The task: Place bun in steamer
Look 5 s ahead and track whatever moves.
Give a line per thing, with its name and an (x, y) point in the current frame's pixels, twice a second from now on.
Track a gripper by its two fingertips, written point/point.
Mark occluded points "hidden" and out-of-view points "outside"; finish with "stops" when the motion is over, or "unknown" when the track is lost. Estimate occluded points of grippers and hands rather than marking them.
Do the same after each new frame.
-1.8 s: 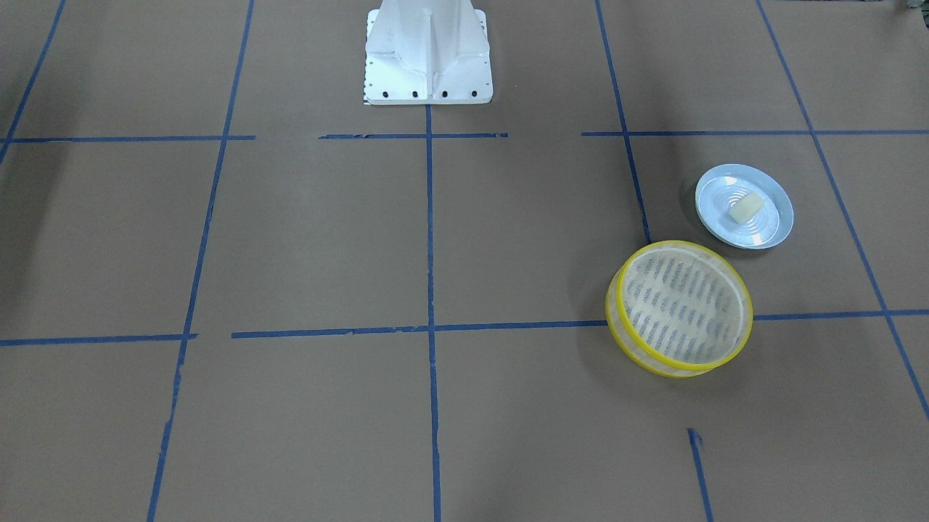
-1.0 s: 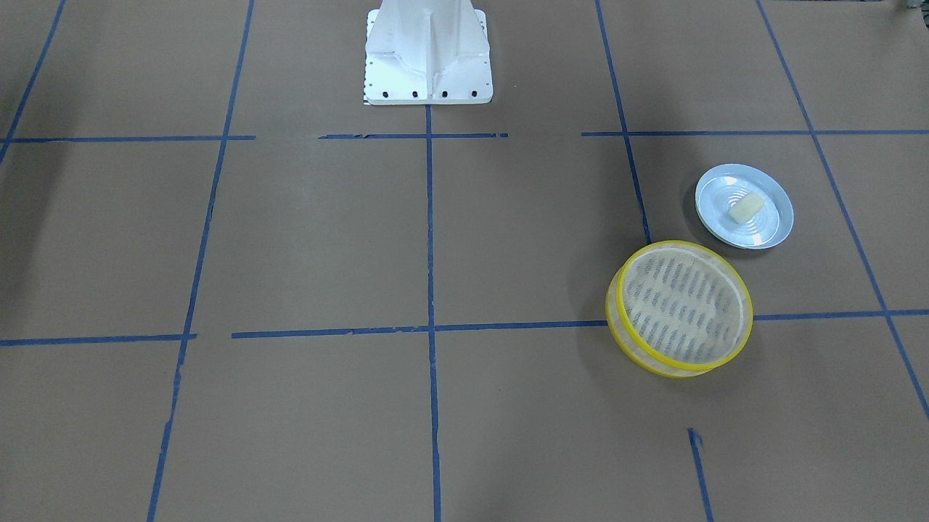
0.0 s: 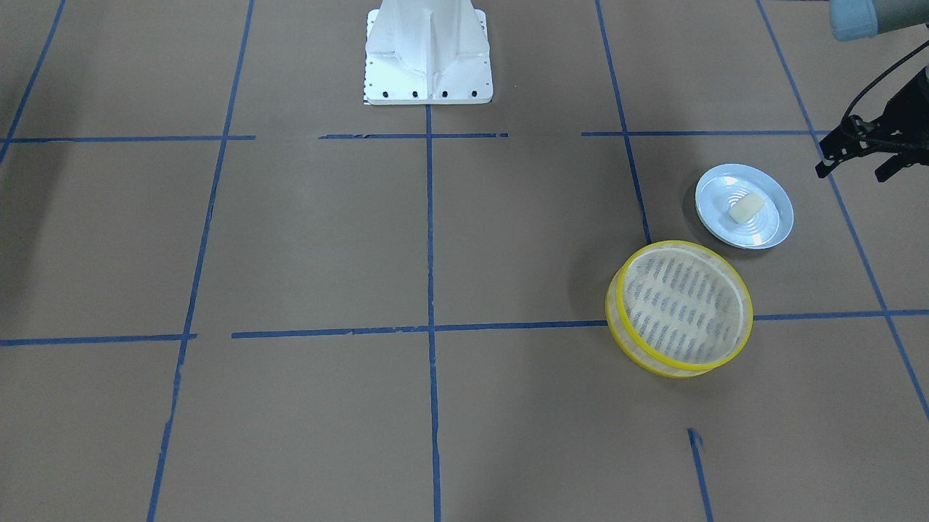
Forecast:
robot's left gripper: (876, 178)/(820, 174) (814, 170)/(762, 168) (787, 172)/(739, 171) (784, 190)/(737, 189) (782, 198)/(736, 197) (780, 201)/(734, 200) (774, 204)/(730, 202) (771, 204)/(726, 201) (766, 205)/(729, 203) (753, 208)/(739, 207) (748, 207)/(740, 206)

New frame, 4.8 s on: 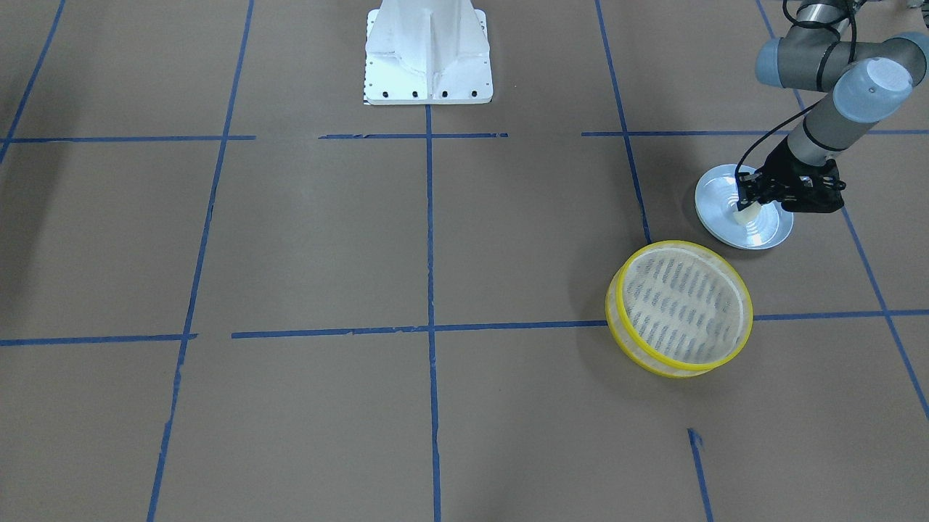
white bun: (748, 210) (750, 218) (753, 226) (746, 253) (727, 296) (710, 295) (693, 293) (685, 294) stops
robot's left gripper: (750, 208)/(740, 207) (744, 202)/(737, 202) (748, 206)/(743, 205) (747, 243)/(741, 243) (724, 288)/(718, 288) (696, 292)/(687, 291) (701, 289)/(670, 287) (712, 288)/(659, 282) (767, 271)/(707, 261) (919, 237)/(850, 228) outside

